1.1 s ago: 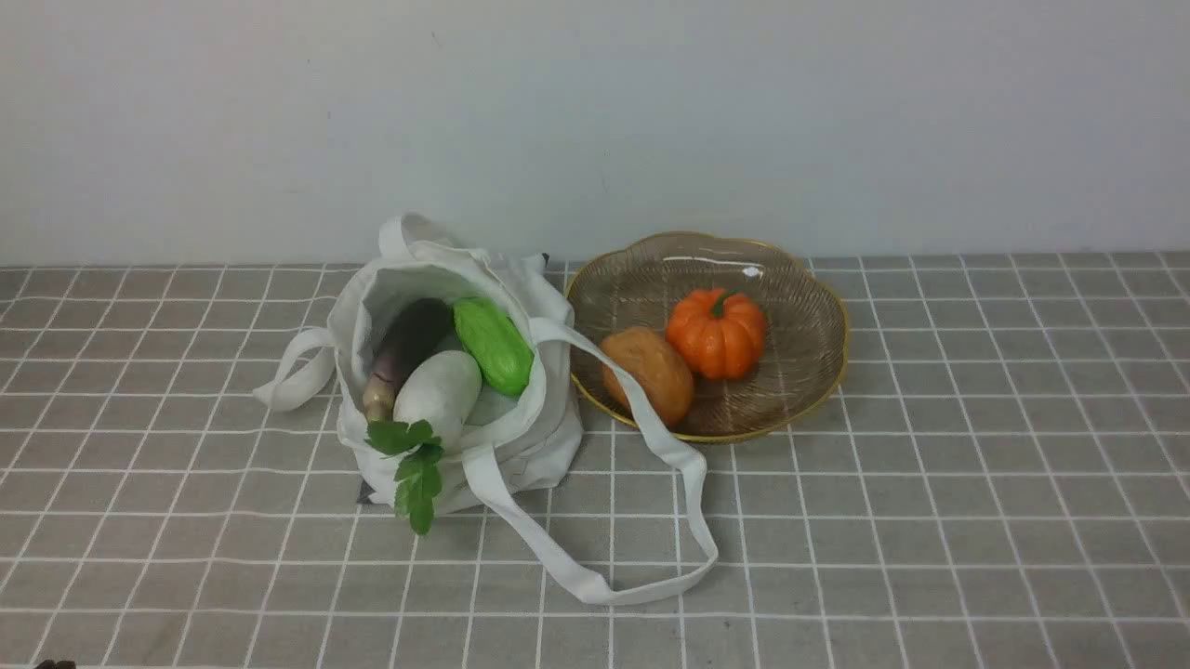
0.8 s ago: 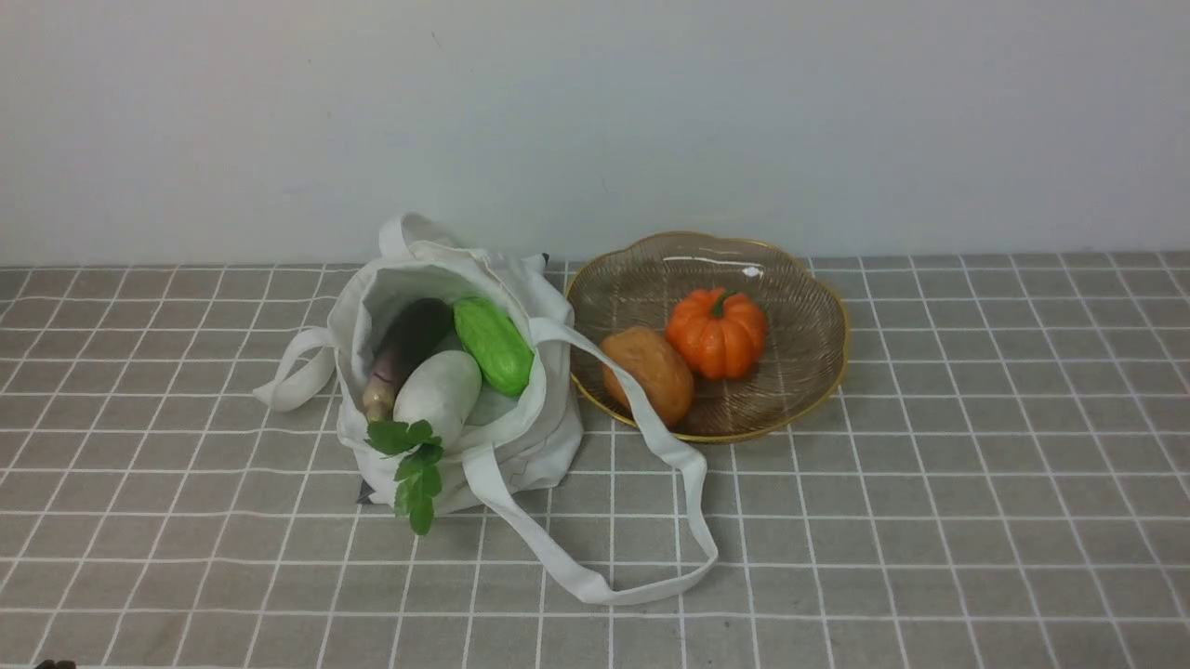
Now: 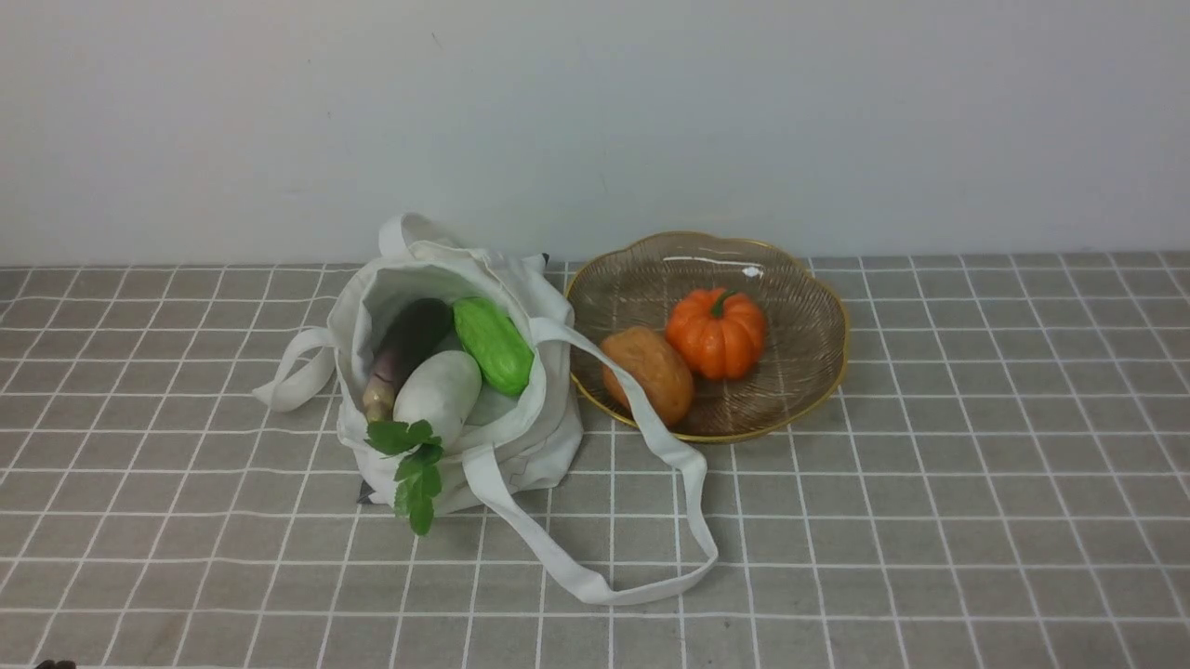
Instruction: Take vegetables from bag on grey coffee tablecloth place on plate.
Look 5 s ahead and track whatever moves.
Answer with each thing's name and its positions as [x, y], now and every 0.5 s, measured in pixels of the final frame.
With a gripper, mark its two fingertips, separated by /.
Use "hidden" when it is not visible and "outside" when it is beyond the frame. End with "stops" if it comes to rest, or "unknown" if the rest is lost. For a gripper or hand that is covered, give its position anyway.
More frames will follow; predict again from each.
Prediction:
white radish with green leaves: [429, 416] [429, 416] [429, 416] [429, 416] [429, 416] [429, 416] [421, 423] [429, 399] [478, 291] [664, 244] [649, 277]
robot's left gripper: outside outside outside [280, 582]/[280, 582] [328, 443]/[329, 443] [413, 350]/[463, 380] [397, 373]/[455, 403] [395, 380]/[446, 403] [435, 246]/[499, 257] [650, 203]/[704, 200] [650, 251]/[708, 257]

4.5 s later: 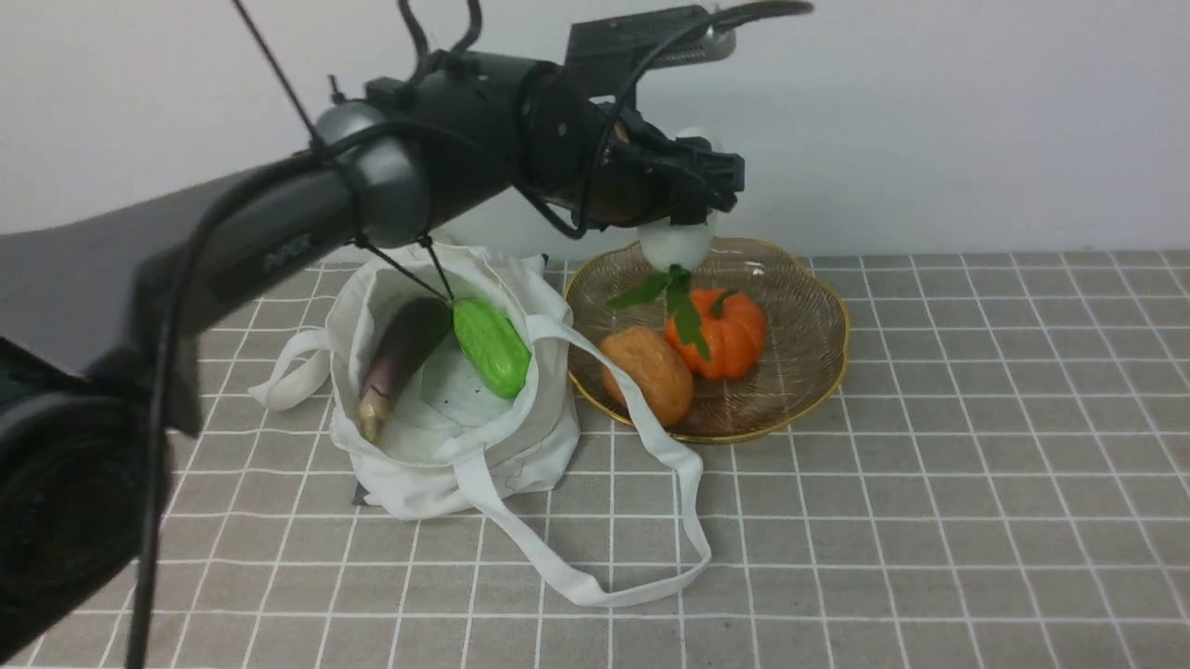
white radish with green leaves: [677, 242] [647, 280] [628, 301] stops
robot's left gripper: [651, 204]/[705, 200] [647, 251]/[709, 258] [617, 195]/[679, 205] [456, 32]/[456, 32] [220, 400]/[220, 400] [162, 569]/[162, 569] [168, 587]/[168, 587] outside outside outside outside

